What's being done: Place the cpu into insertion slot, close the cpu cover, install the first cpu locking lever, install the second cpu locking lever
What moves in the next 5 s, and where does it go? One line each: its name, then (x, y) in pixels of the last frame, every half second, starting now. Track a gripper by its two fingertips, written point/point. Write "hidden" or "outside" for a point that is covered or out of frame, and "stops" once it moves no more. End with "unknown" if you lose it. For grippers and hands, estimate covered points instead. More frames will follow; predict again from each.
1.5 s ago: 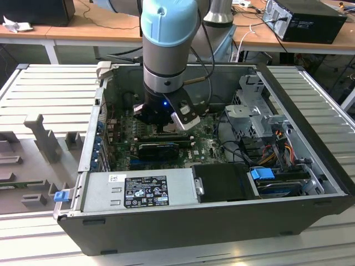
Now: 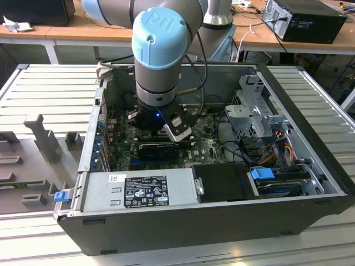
gripper: (154, 135)/(154, 135) (153, 135)/(153, 135) (153, 136)/(152, 136) (153, 136)/(152, 136) (152, 135)/(152, 135) (152, 134)/(152, 134) (152, 133)/(152, 133) (152, 127)/(152, 127) (152, 121)/(152, 121) (158, 119)/(158, 119) (162, 123)/(162, 123)

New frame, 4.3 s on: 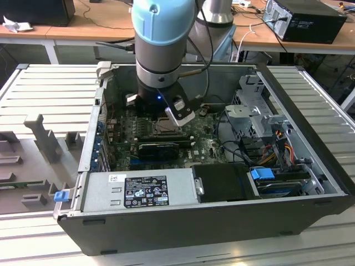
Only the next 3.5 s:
gripper: (155, 119)/(155, 119) (162, 121)/(161, 121) (162, 127)/(162, 127) (159, 130)/(159, 130) (157, 133)/(157, 133) (155, 137)/(155, 137) (152, 136)/(152, 136) (151, 137)/(151, 137)

